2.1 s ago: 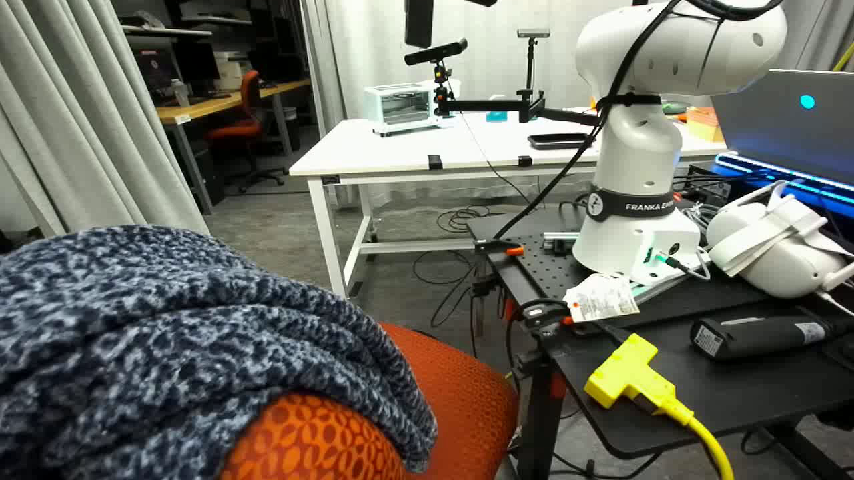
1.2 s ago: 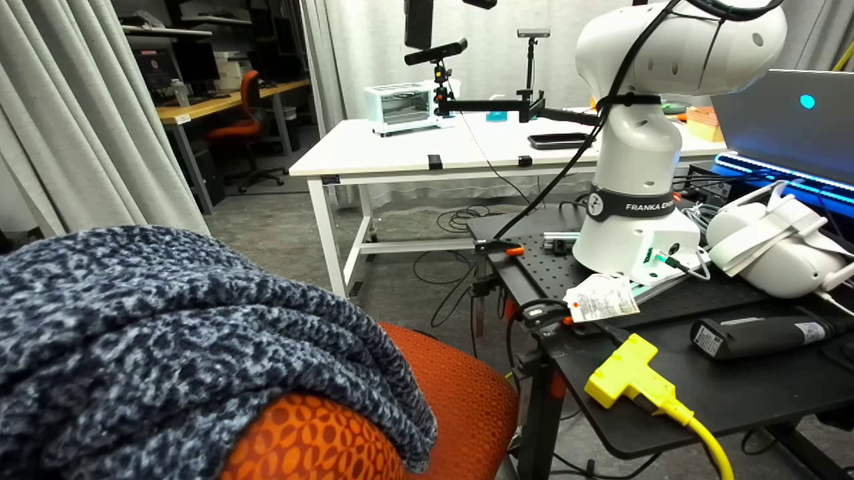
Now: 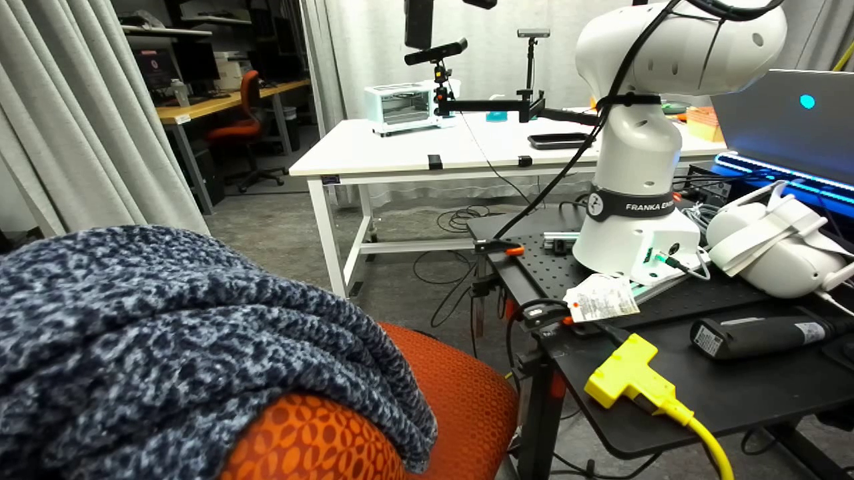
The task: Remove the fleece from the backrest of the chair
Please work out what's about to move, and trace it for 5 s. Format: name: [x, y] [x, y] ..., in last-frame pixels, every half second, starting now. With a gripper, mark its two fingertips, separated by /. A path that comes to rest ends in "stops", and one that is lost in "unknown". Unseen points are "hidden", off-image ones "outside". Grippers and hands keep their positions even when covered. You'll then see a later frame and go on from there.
black robot gripper: [418, 47]/[484, 7] [409, 83]/[459, 67] [343, 130]/[385, 139] [268, 169]/[305, 182] [205, 201]/[237, 207] [208, 209]/[237, 219] [125, 250]/[164, 272] [24, 318]/[52, 361] [11, 351]/[35, 403] [16, 349]/[36, 386] [3, 347]/[8, 365]

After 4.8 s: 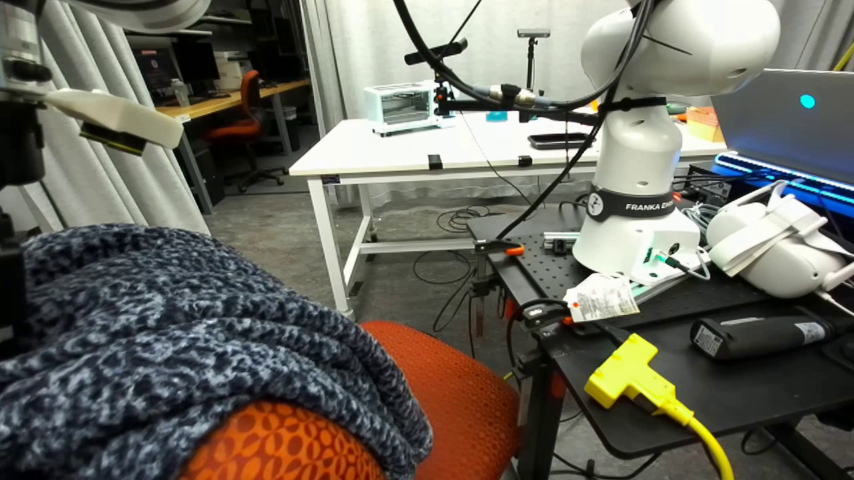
blue speckled fleece: [168, 355] [162, 339] [157, 295] [175, 253] [220, 258] [220, 298] [220, 333] stops
orange patterned office chair: [262, 392] [256, 390] [252, 388] [250, 386] [248, 384] stops
black robot gripper: [3, 347]/[8, 365] outside outside outside outside outside [233, 104]/[239, 93] [149, 166]/[147, 172] [147, 236]/[144, 260] [144, 261]/[143, 290] [119, 265]/[121, 274]

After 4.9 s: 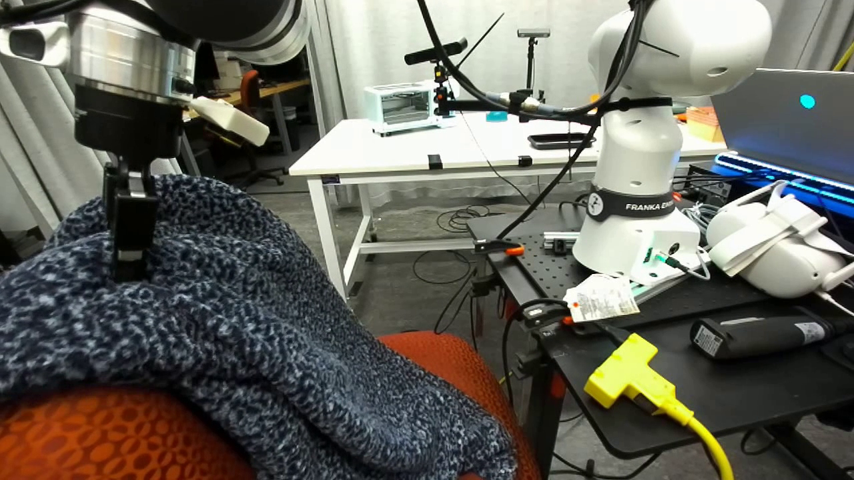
blue speckled fleece: [219, 332] [205, 317] [193, 289] [234, 275] [263, 273] [276, 272] [298, 280] [323, 288] [359, 365] [382, 416] [386, 417]
black robot gripper: [128, 273]/[131, 283] [60, 209]/[58, 218] [100, 125]/[93, 129] [224, 84]/[219, 86] [283, 74]/[279, 75] [304, 69]/[300, 70] [341, 71]/[337, 73] [356, 69]/[352, 70] [293, 54]/[285, 49] [230, 48]/[218, 42] [190, 57]/[172, 58]

